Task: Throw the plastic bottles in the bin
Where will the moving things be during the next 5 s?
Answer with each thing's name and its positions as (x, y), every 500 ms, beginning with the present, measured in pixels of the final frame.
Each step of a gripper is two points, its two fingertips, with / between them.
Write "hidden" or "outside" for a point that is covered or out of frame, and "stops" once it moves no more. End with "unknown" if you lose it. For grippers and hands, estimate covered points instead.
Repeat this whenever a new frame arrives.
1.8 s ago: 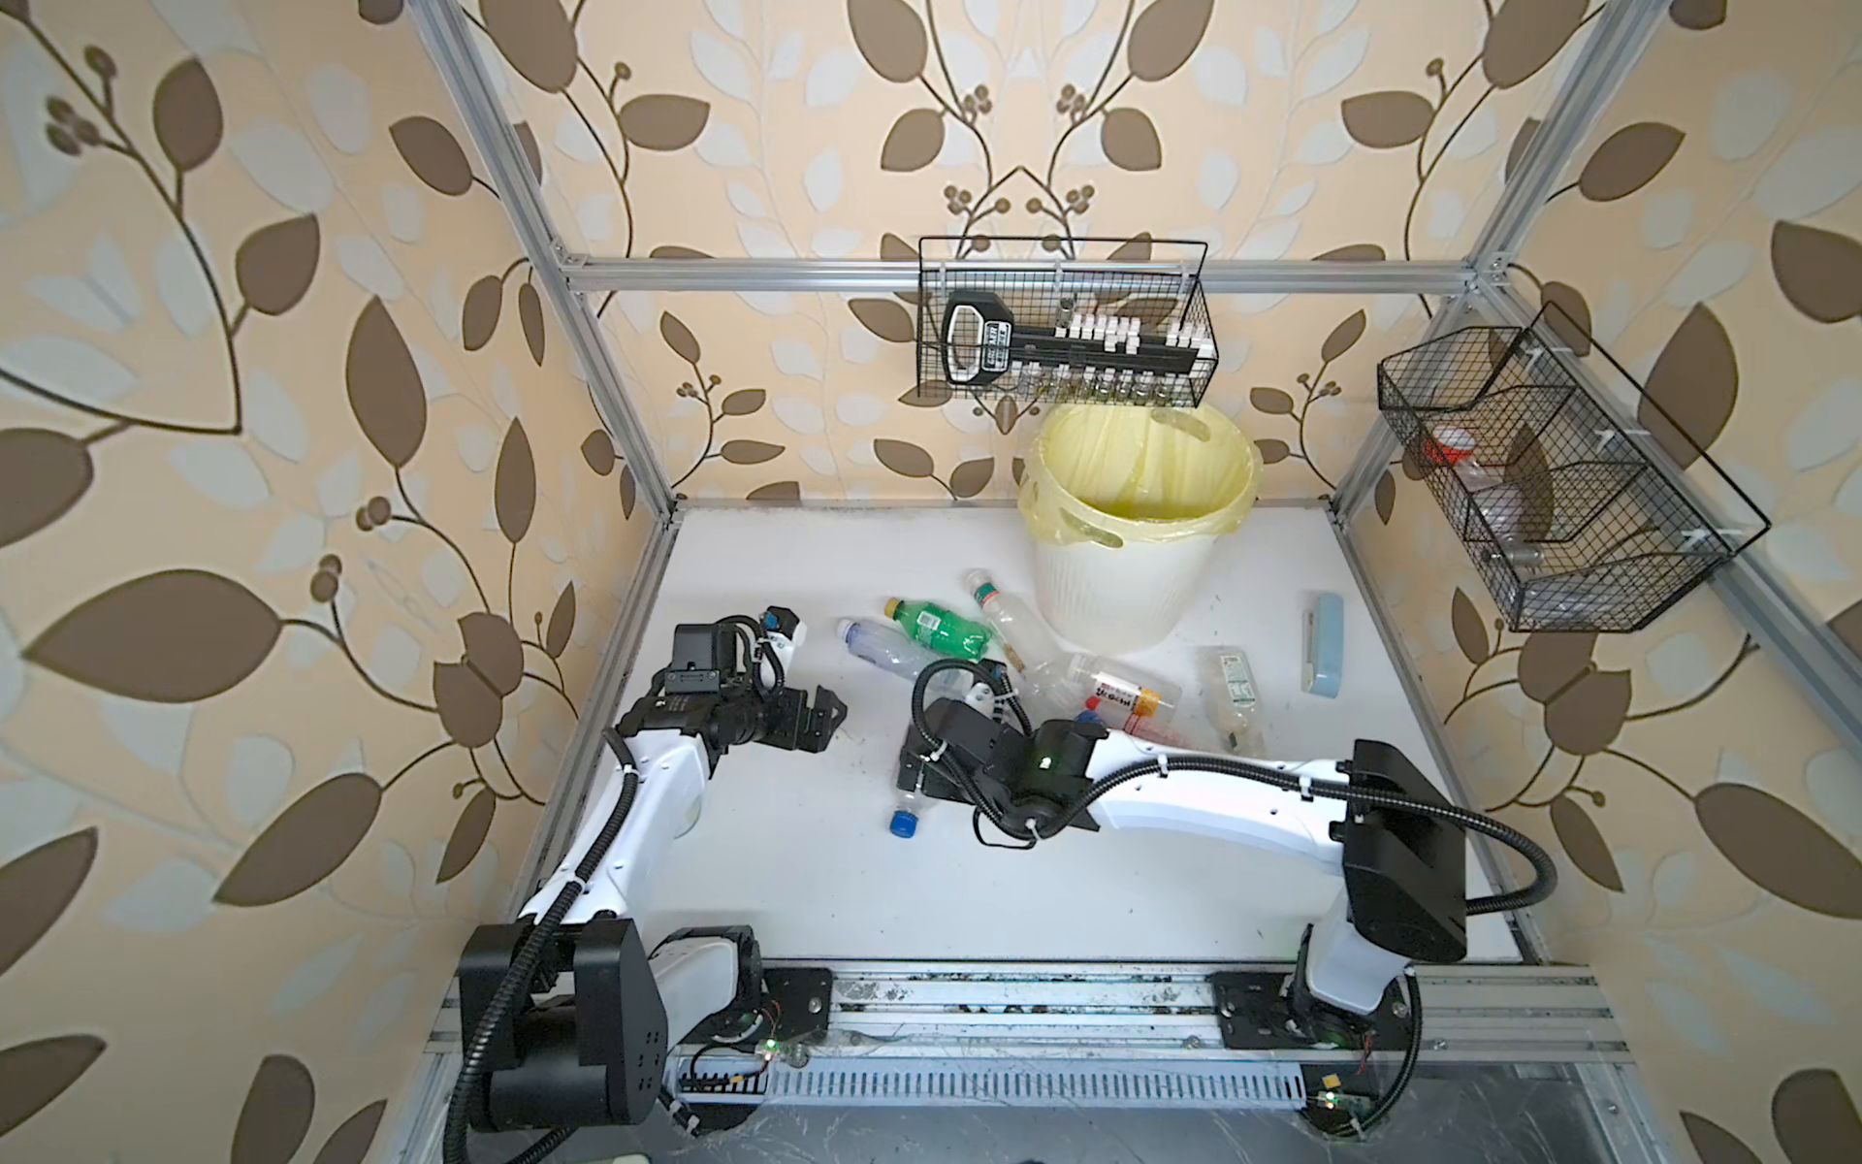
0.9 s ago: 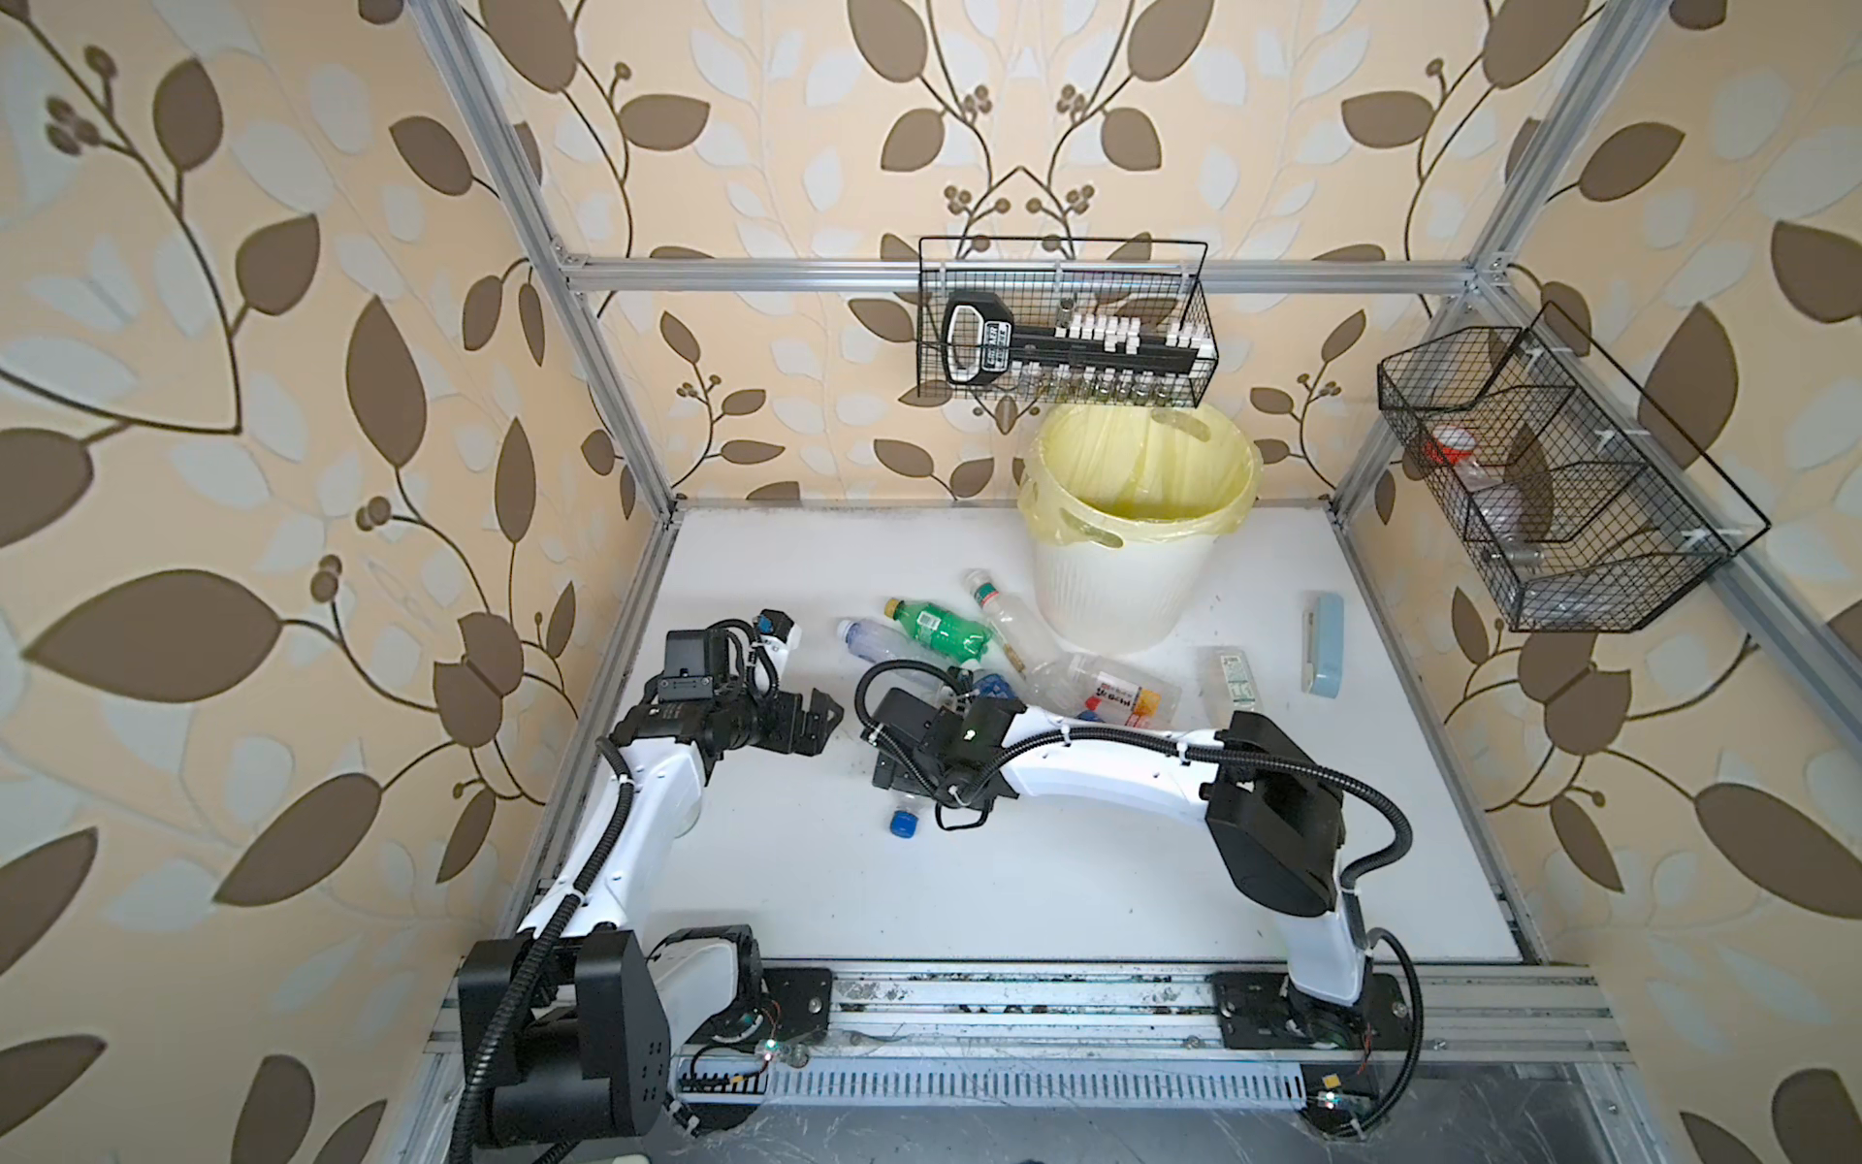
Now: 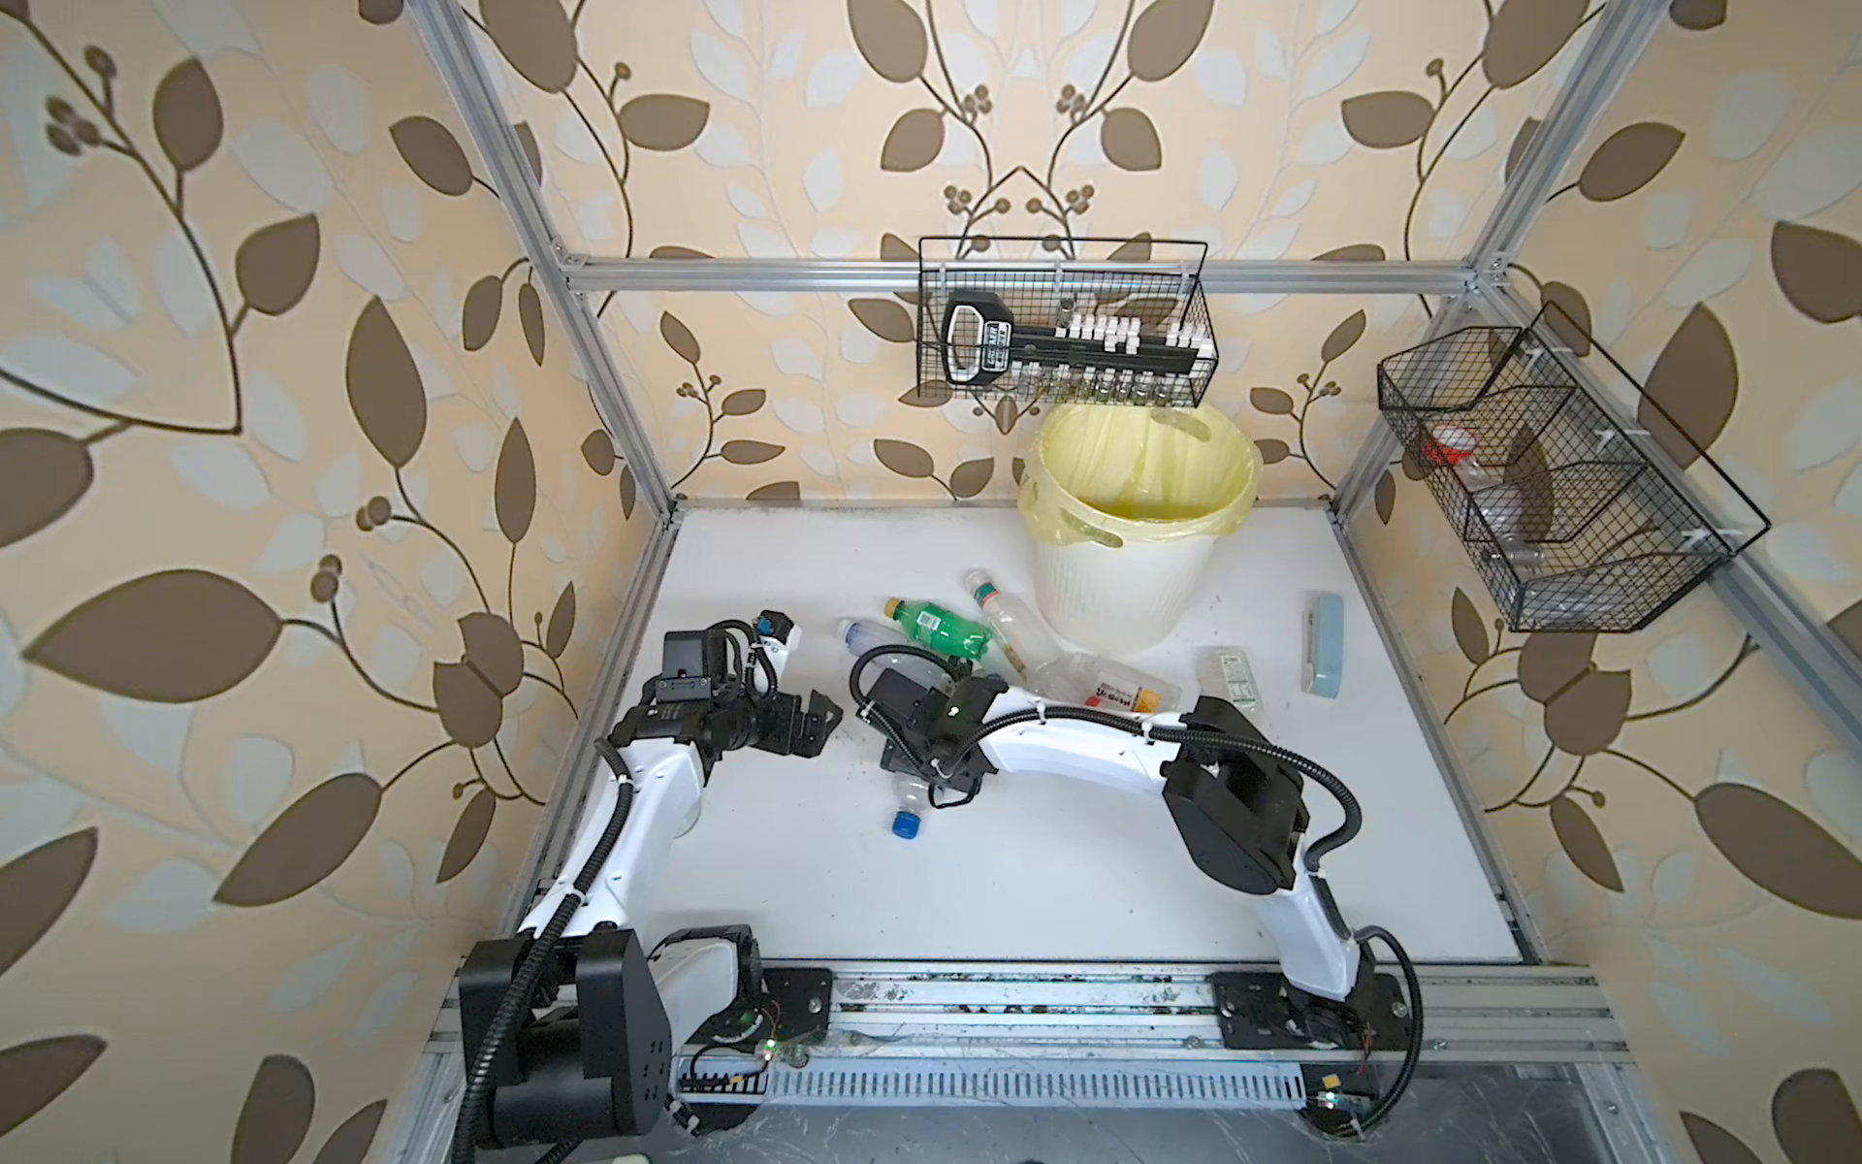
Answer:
square bottle with blue cap: (925, 760) (919, 765) (923, 769) (959, 752) (1018, 712) (1078, 672) (1141, 595) (1222, 489) (1187, 493) (1151, 497) hidden
right gripper: (884, 760)/(943, 771) (890, 771)/(940, 780) (896, 778)/(943, 780) (935, 762)/(976, 762) (993, 717)/(1035, 728) (1050, 672)/(1094, 693) (1118, 595)/(1158, 619) (1200, 486)/(1235, 522) (1170, 441)/(1208, 446) (1141, 396)/(1182, 371) (1195, 442)/(1214, 462)

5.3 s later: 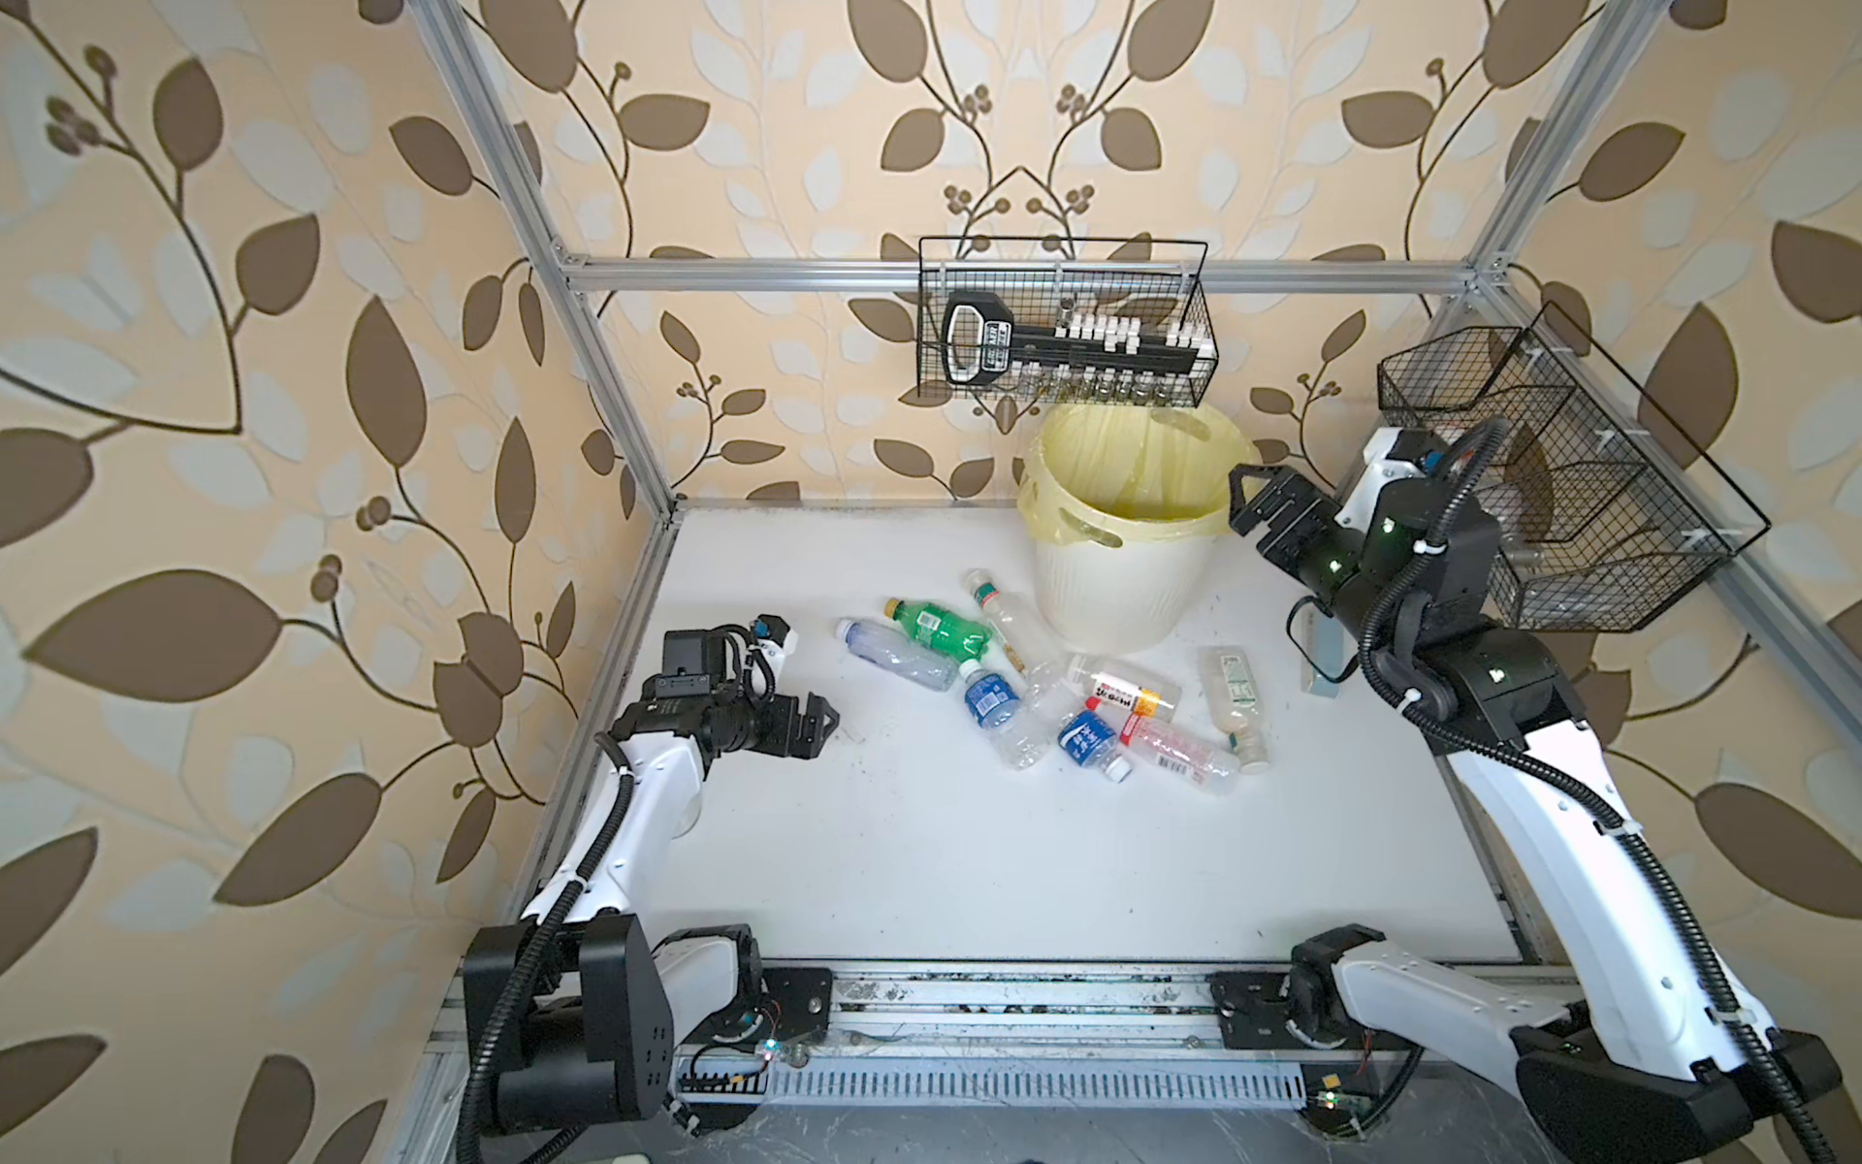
left gripper: (829, 736)/(841, 716) (818, 687)/(820, 661) (800, 672)/(791, 637) (805, 663)/(789, 629) (804, 644)/(783, 611) (836, 624)/(813, 590) (882, 621)/(859, 586) (915, 628)/(894, 592) (920, 638)/(909, 601) (905, 649)/(912, 613) (863, 672)/(897, 647)
right gripper: (1231, 474)/(1237, 524) (1205, 591)/(1219, 634) (1184, 646)/(1202, 687) (1213, 676)/(1225, 720) (1210, 680)/(1224, 724) (1207, 686)/(1222, 730) (1206, 687)/(1219, 731) (1203, 684)/(1215, 727) stops

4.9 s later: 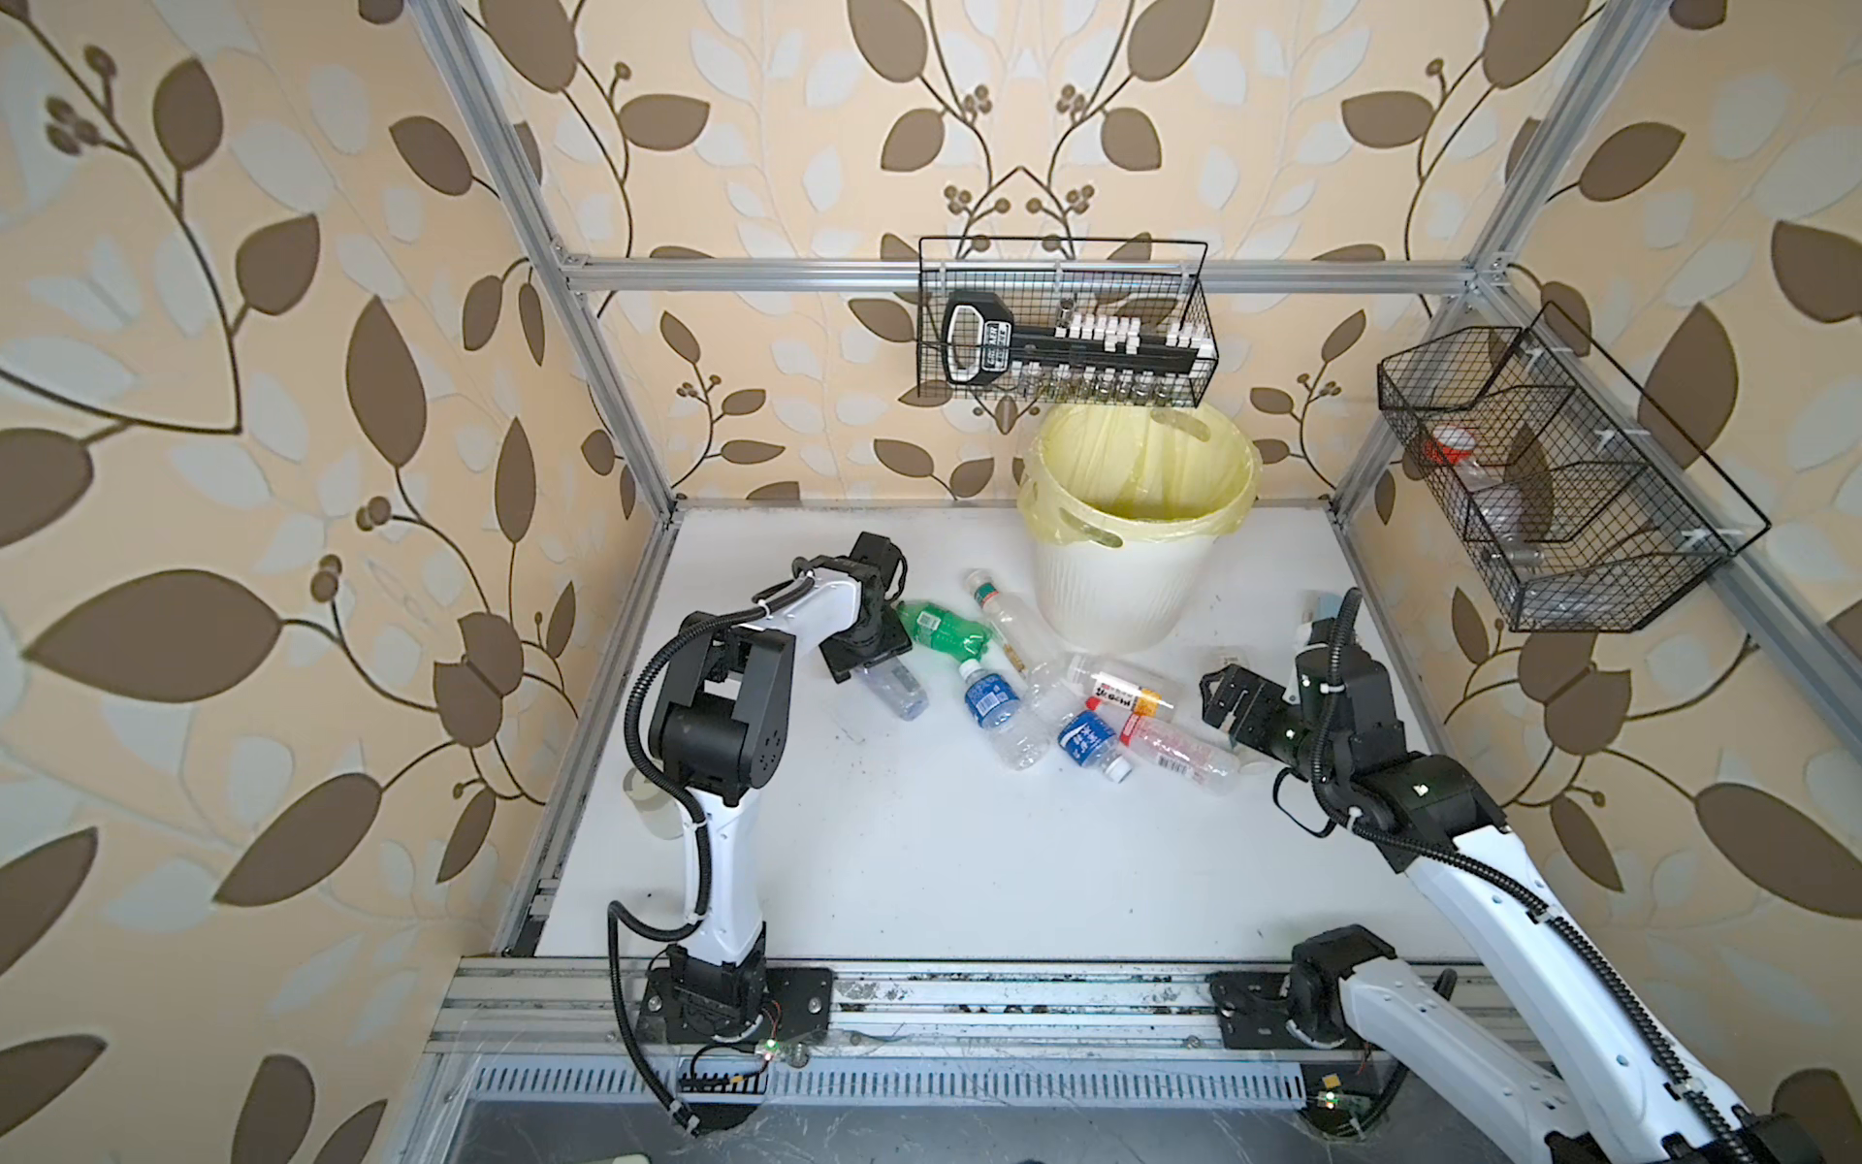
clear bluish bottle with white cap: (884, 672) (844, 668) (840, 636) (859, 595) (877, 544) (894, 487) (908, 465) (936, 463) (1065, 465) hidden hidden
left gripper: (873, 672)/(905, 646) (828, 660)/(866, 635) (828, 622)/(861, 597) (854, 574)/(879, 549) (872, 521)/(893, 496) (877, 469)/(901, 441) (886, 448)/(911, 422) (923, 446)/(944, 417) (1087, 433)/(1098, 392) (1069, 492)/(1081, 452) (1006, 569)/(1022, 532)
right gripper: (1199, 681)/(1207, 722) (1206, 683)/(1214, 725) (1214, 689)/(1222, 734) (1221, 699)/(1227, 744) (1221, 704)/(1227, 750) (1214, 704)/(1220, 748) (1217, 701)/(1222, 748) (1220, 704)/(1223, 750) (1227, 719)/(1227, 763) (1221, 717)/(1221, 759) (1213, 712)/(1213, 751)

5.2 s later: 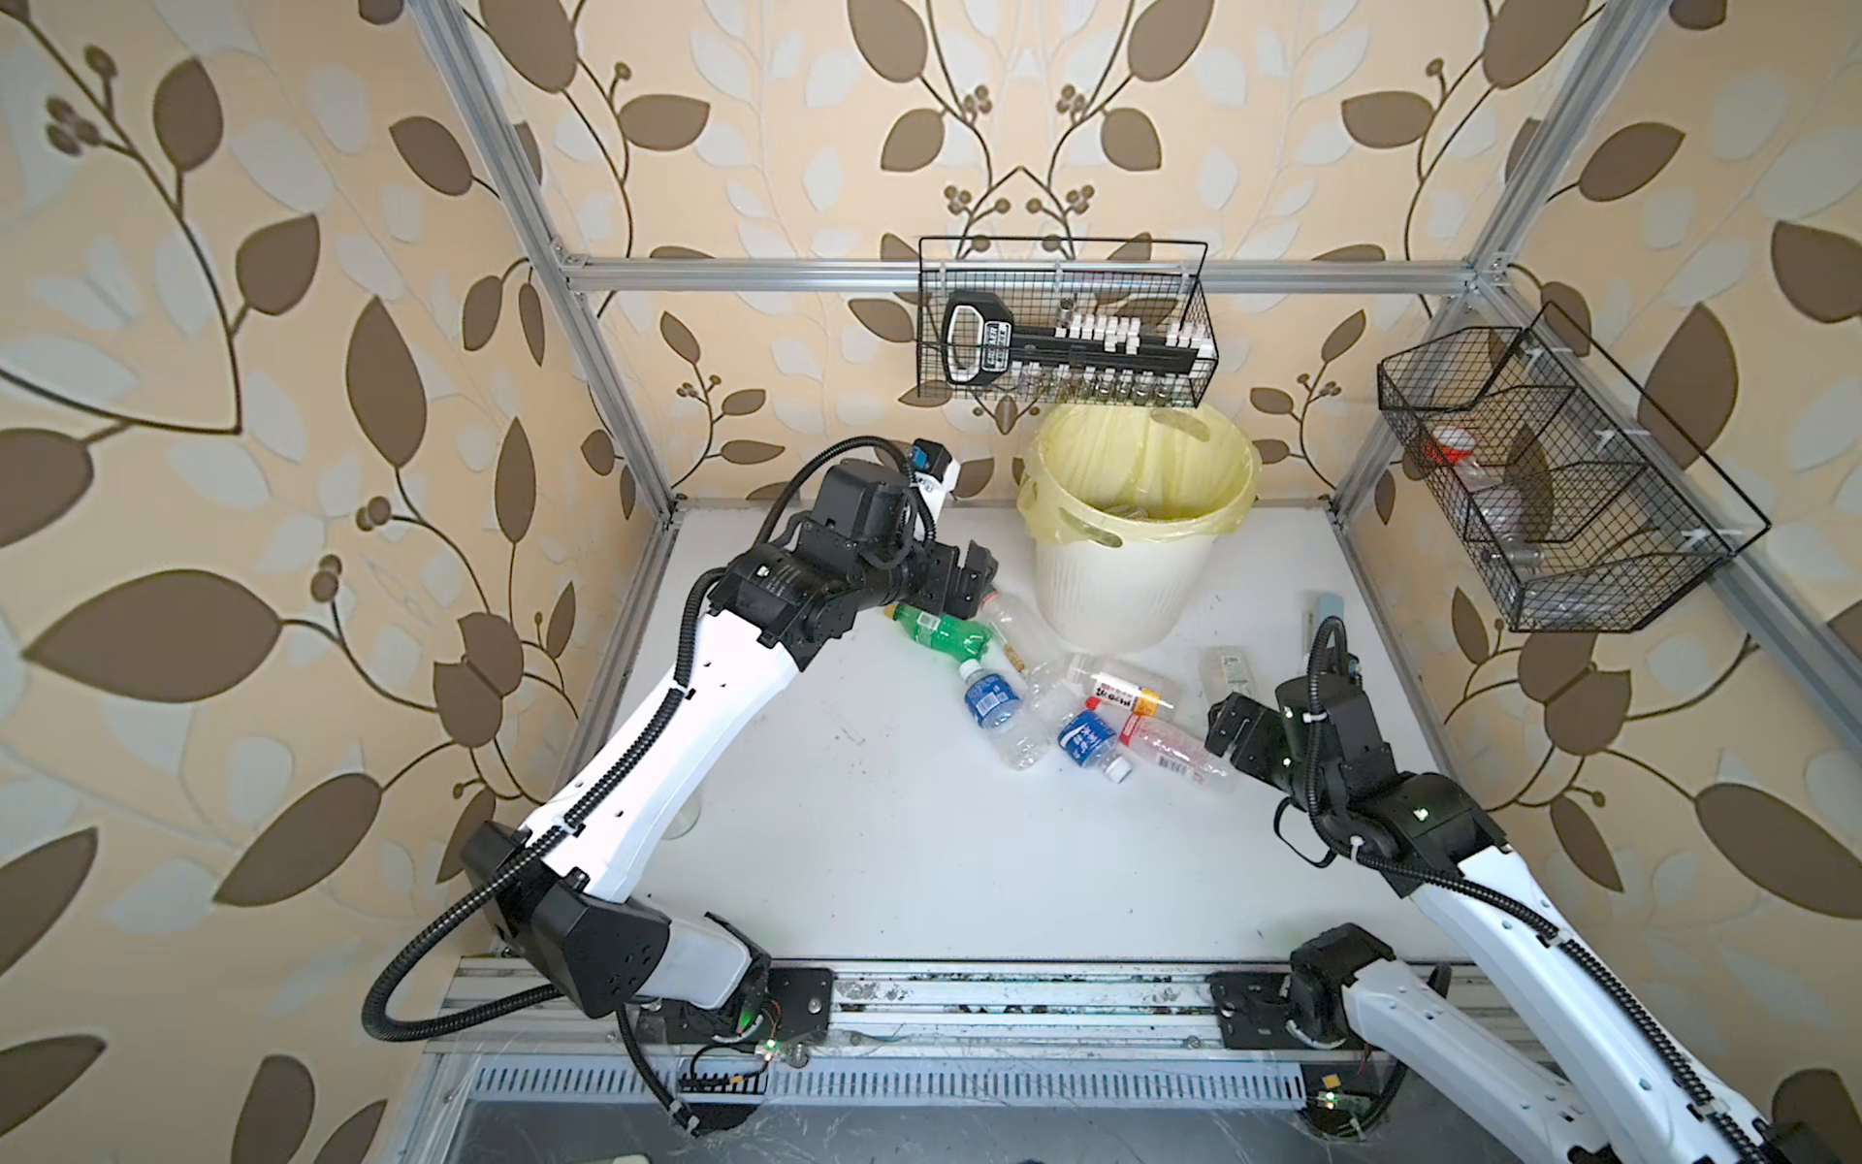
clear square bottle with white label: (1234, 698) (1234, 698) (1234, 698) (1234, 698) (1234, 698) (1234, 698) (1234, 698) (1234, 703) (1241, 690) (1261, 670) (1253, 673)
left gripper: (981, 599)/(998, 565) (929, 634)/(947, 597) (917, 671)/(935, 635) (908, 700)/(926, 666) (897, 706)/(915, 674) (885, 698)/(902, 668) (872, 691)/(890, 662) (868, 692)/(885, 665) (865, 695)/(882, 669) stops
right gripper: (1210, 710)/(1210, 748) (1217, 719)/(1215, 759) (1217, 716)/(1214, 755) (1223, 706)/(1218, 742) (1220, 698)/(1227, 726) (1208, 693)/(1235, 710) (1195, 688)/(1243, 693) (1200, 691)/(1248, 692) (1213, 681)/(1260, 681) (1237, 659)/(1279, 669) (1231, 660)/(1270, 676)

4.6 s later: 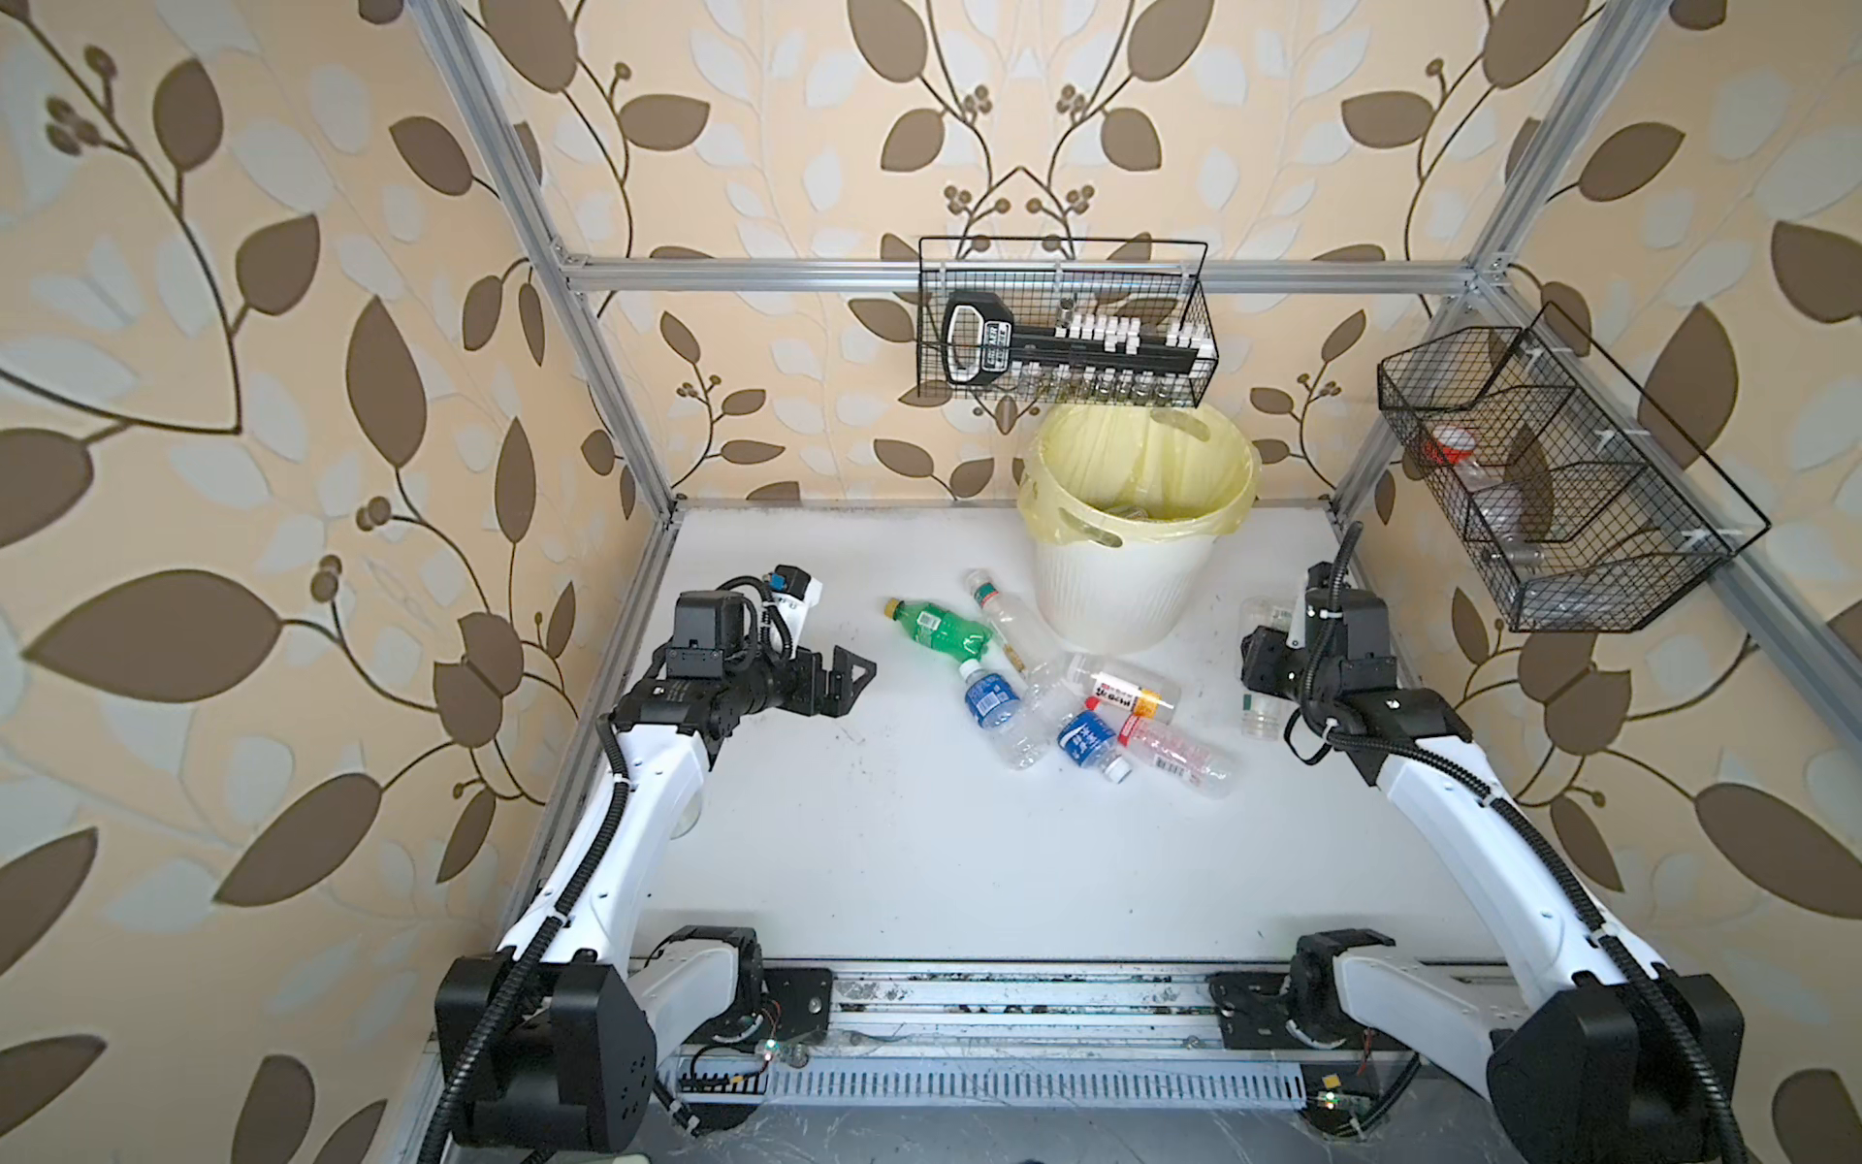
clear square bottle with white label: (1266, 666) (1250, 674) (1230, 653) (1227, 599) (1229, 544) (1206, 462) (1136, 481) (1106, 504) stops
left gripper: (858, 693)/(879, 666) (848, 697)/(867, 670) (846, 696)/(863, 672) (846, 693)/(863, 670) (845, 689)/(862, 666) (840, 681)/(859, 657) (828, 668)/(847, 645) (820, 664)/(837, 641) (810, 660)/(823, 636) (799, 656)/(806, 630) (839, 638)/(838, 610)
right gripper: (1242, 655)/(1283, 666) (1228, 661)/(1267, 678) (1211, 634)/(1249, 658) (1208, 580)/(1245, 607) (1209, 526)/(1245, 554) (1194, 418)/(1220, 461) (1222, 411)/(1228, 476) (1226, 553)/(1234, 607) (1211, 625)/(1222, 671) (1196, 667)/(1210, 708) (1195, 684)/(1207, 725)

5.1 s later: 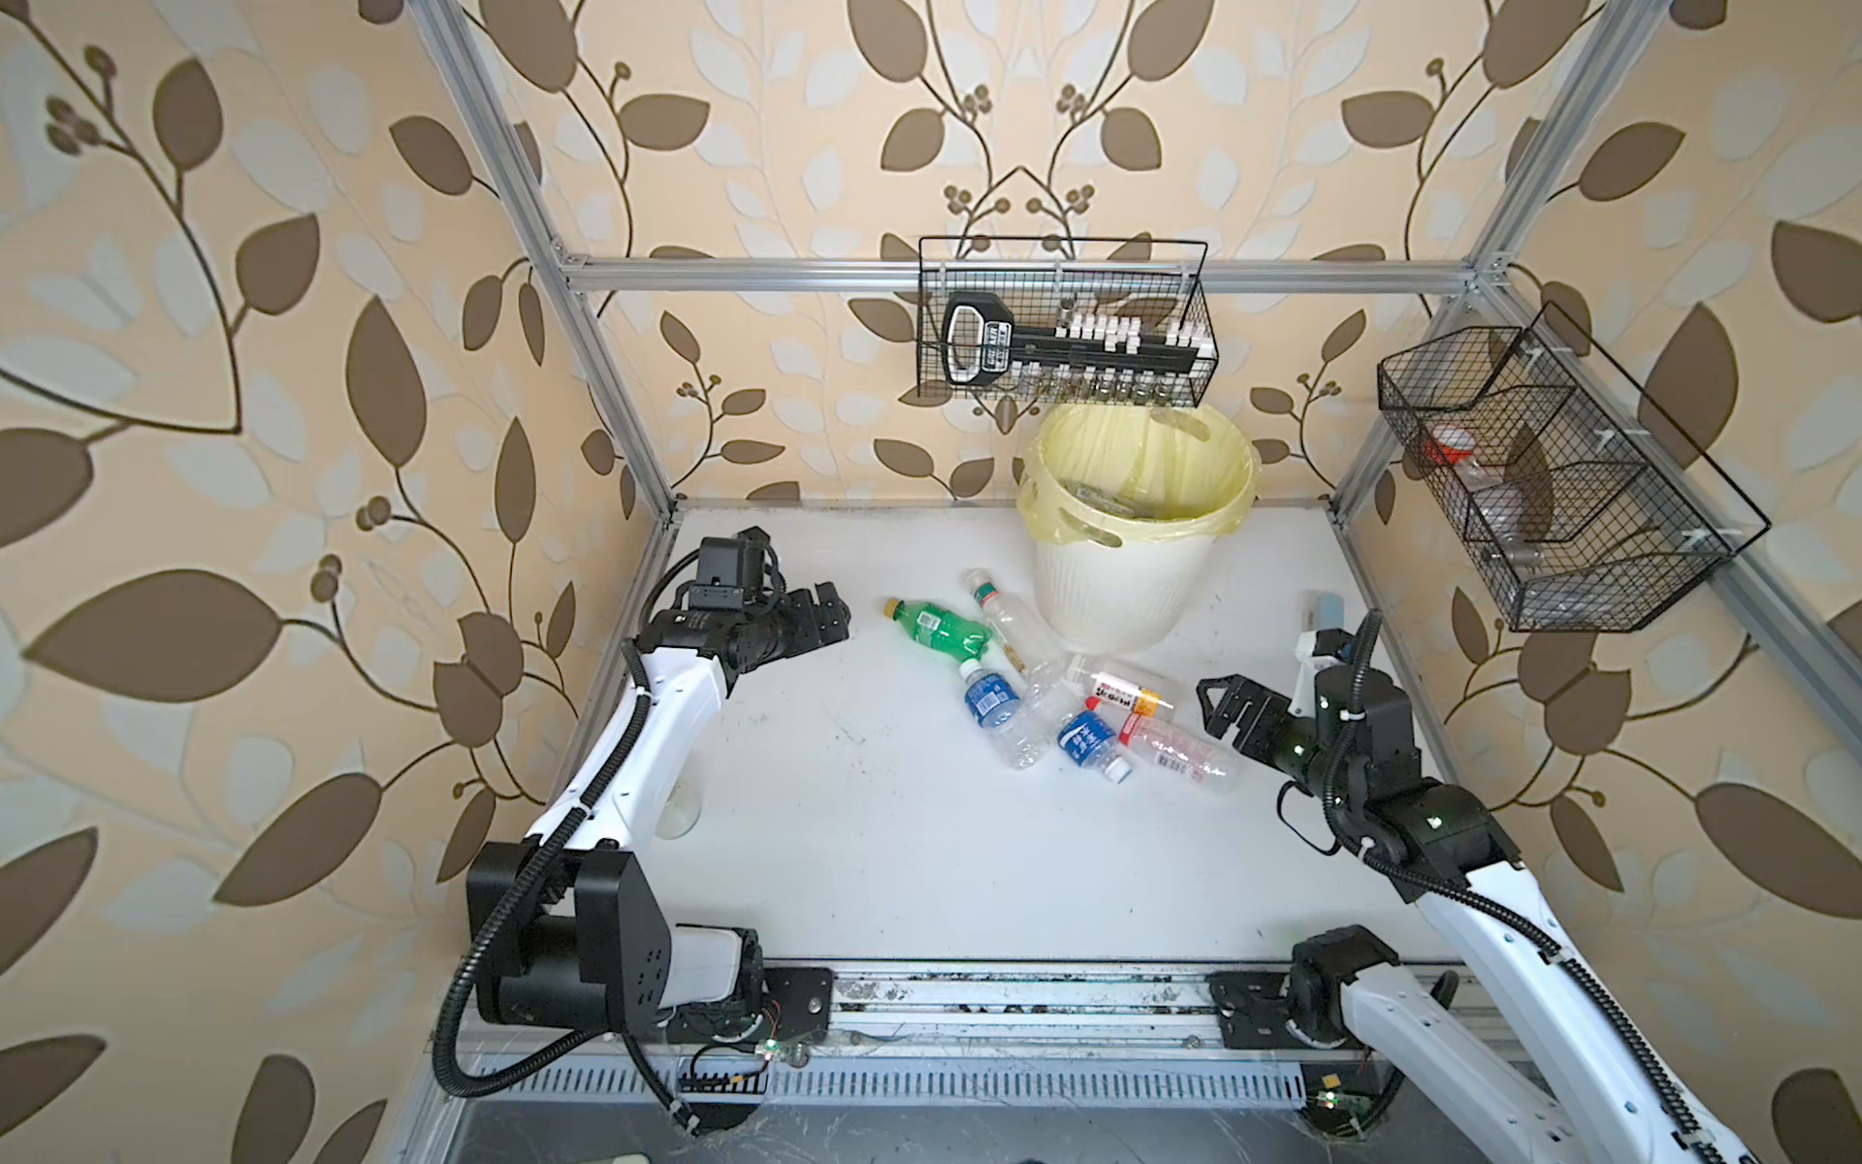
green bottle with yellow cap: (940, 629) (940, 629) (940, 629) (940, 629) (939, 629) (937, 629) (931, 634) (923, 622) (922, 608) (929, 599) (934, 591)
left gripper: (849, 634)/(847, 605) (876, 605)/(861, 573) (902, 603)/(888, 571) (929, 600)/(915, 568) (946, 603)/(930, 570) (955, 610)/(938, 575) (924, 634)/(949, 607) (910, 632)/(949, 612) (916, 620)/(950, 602) (927, 614)/(958, 597) (934, 611)/(963, 594)

